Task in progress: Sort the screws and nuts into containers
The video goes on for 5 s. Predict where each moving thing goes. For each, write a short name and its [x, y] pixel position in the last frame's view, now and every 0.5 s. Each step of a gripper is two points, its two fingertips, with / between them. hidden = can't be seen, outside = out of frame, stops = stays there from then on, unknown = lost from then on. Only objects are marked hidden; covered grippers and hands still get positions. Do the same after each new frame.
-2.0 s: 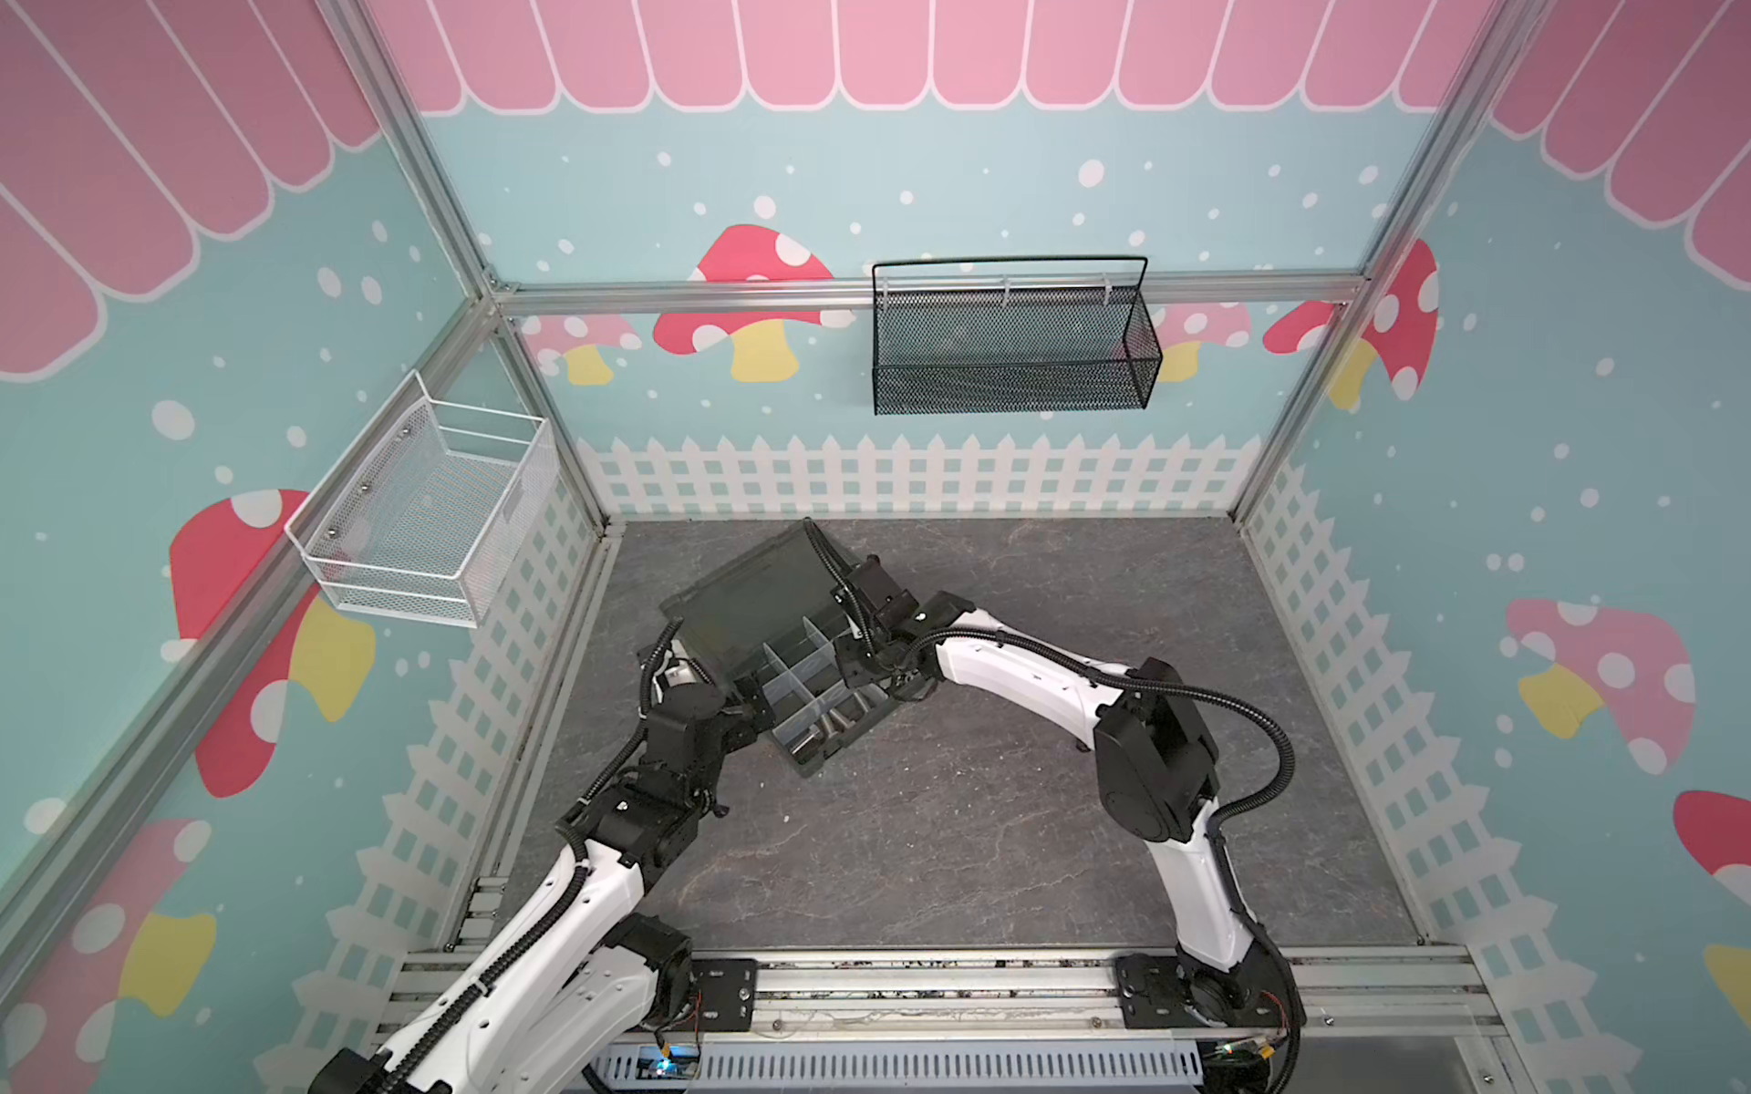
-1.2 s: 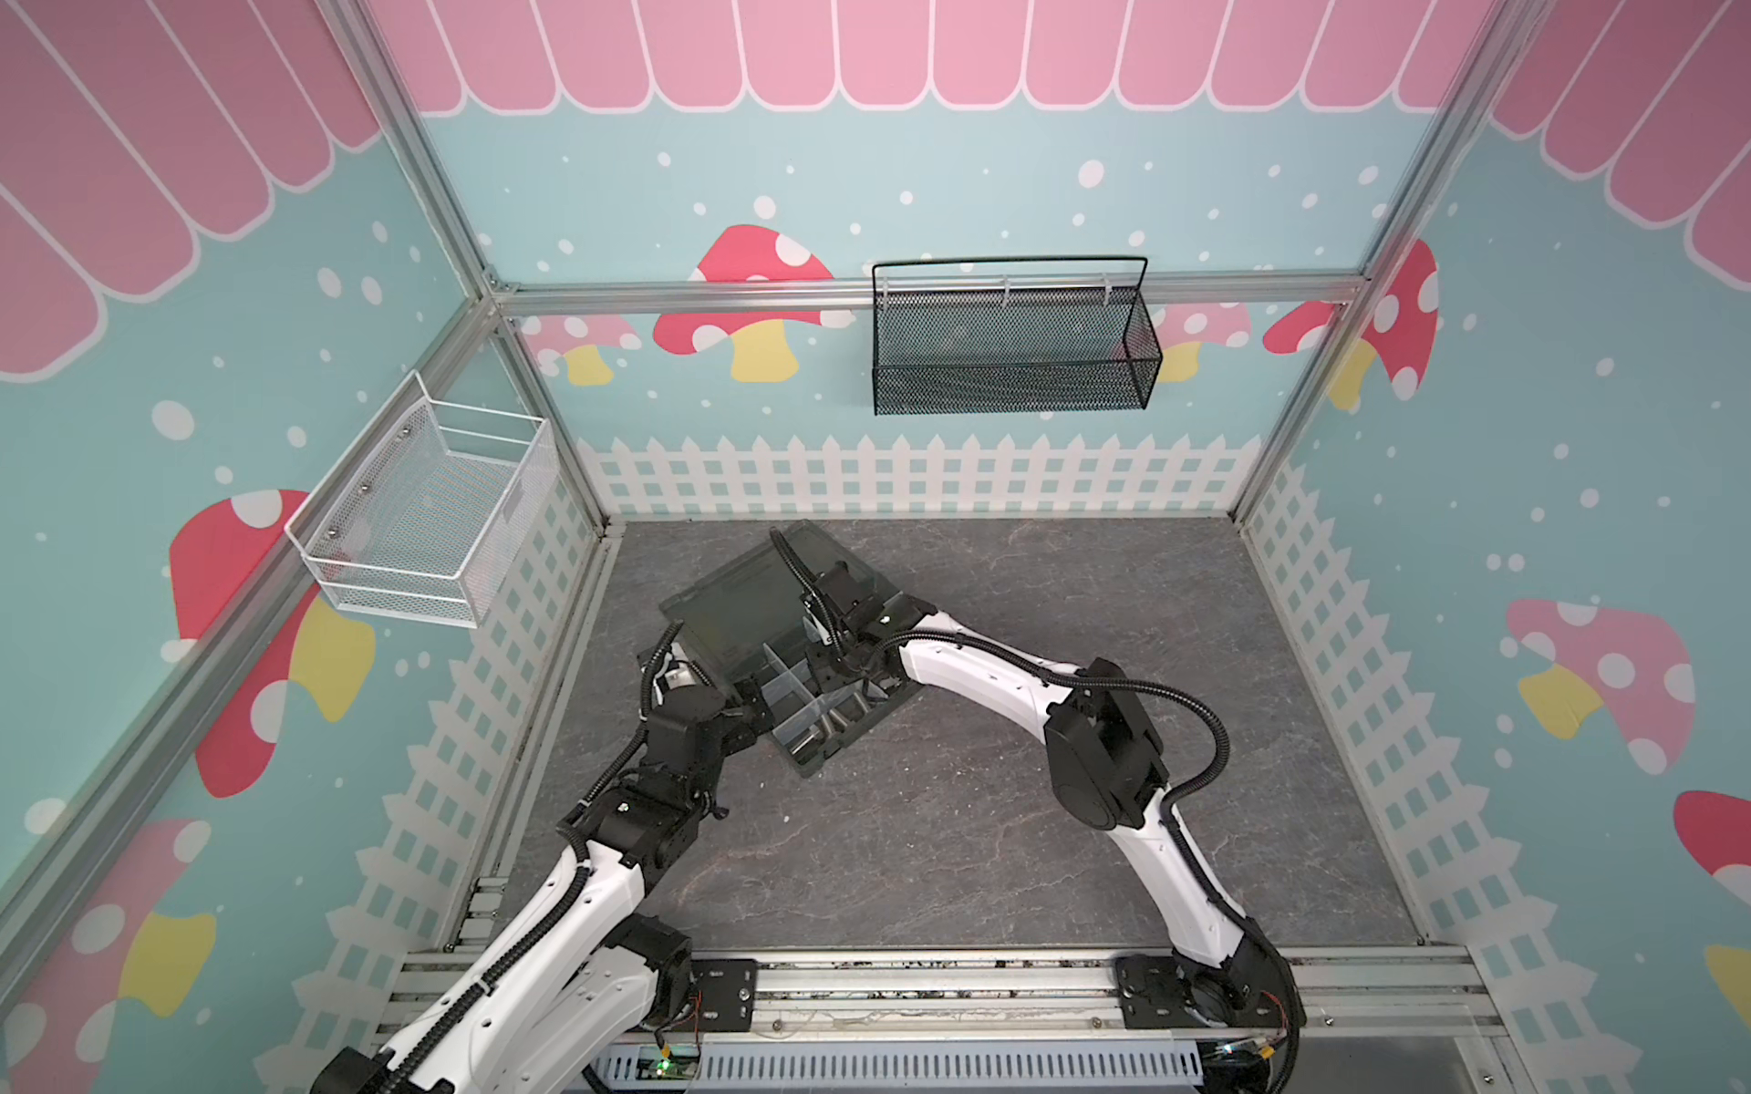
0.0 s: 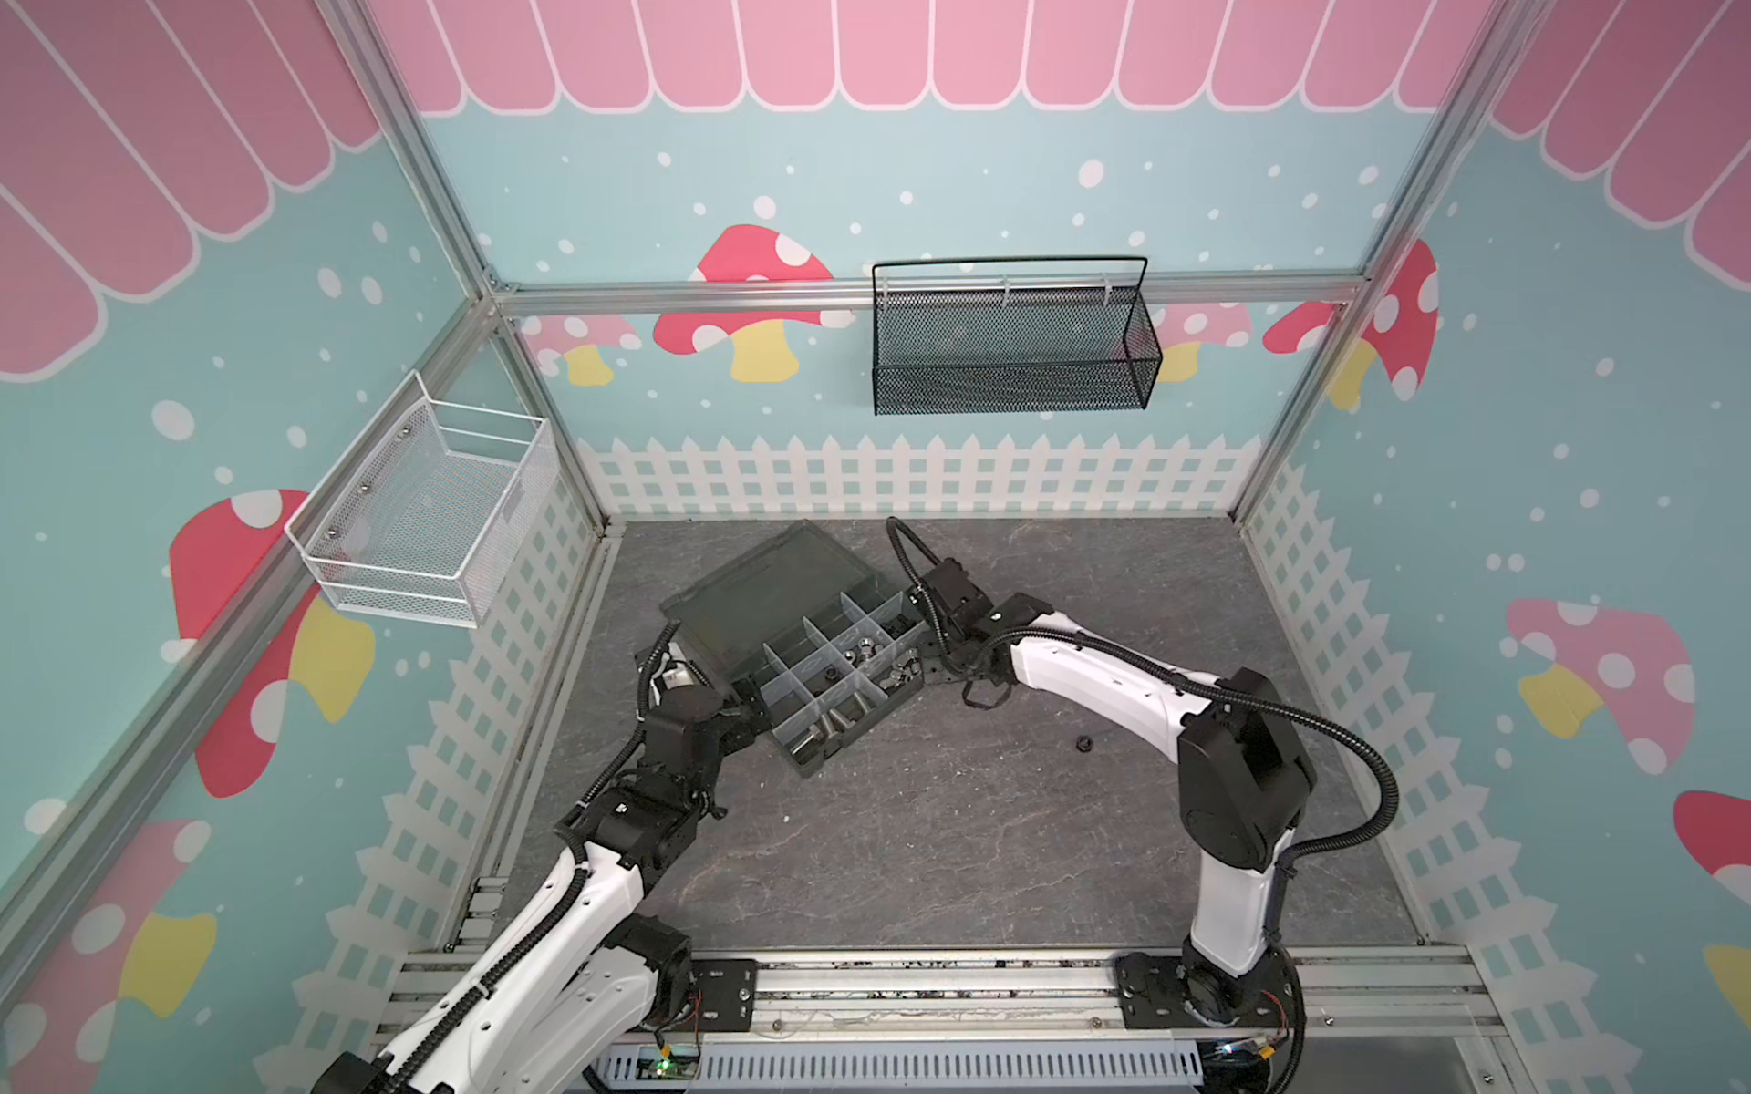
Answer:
right gripper: [936, 665]/[952, 673] [1029, 719]/[1049, 726] [1070, 738]/[1092, 748] [1071, 738]/[1090, 749] [1074, 738]/[1087, 748] [1066, 734]/[1077, 742] [1050, 727]/[1061, 735] [1034, 719]/[1045, 728] [955, 678]/[966, 686] [884, 665]/[895, 673] [832, 665]/[843, 673]

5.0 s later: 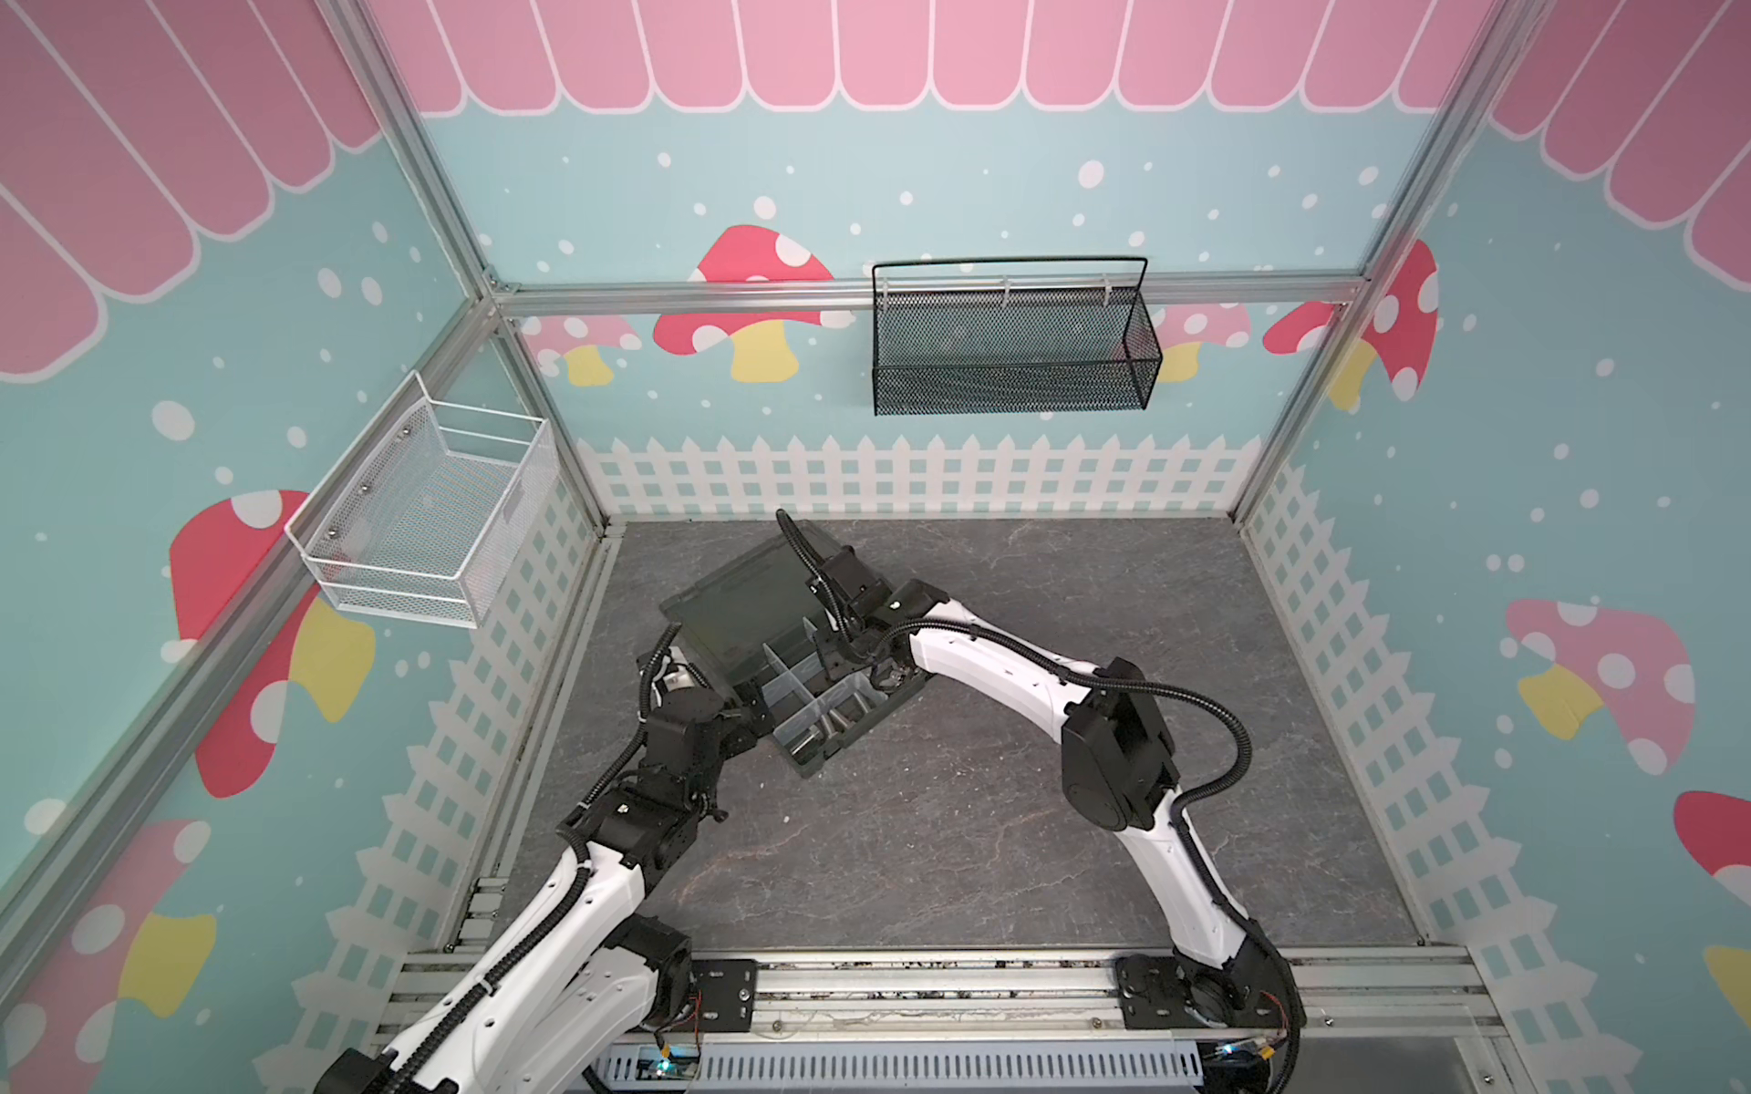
left gripper: [744, 686]/[763, 719] [744, 686]/[763, 719] [744, 686]/[763, 719] [744, 686]/[763, 719] [732, 686]/[757, 719] [727, 686]/[755, 719] [715, 685]/[747, 711] [676, 676]/[719, 684] [665, 676]/[711, 681] [677, 663]/[725, 666] [689, 651]/[739, 651]
right gripper: [832, 665]/[843, 673] [821, 665]/[832, 673] [820, 667]/[832, 676] [818, 667]/[835, 678] [846, 638]/[863, 650] [942, 611]/[962, 626] [1061, 635]/[1099, 635] [1152, 676]/[1207, 676] stops

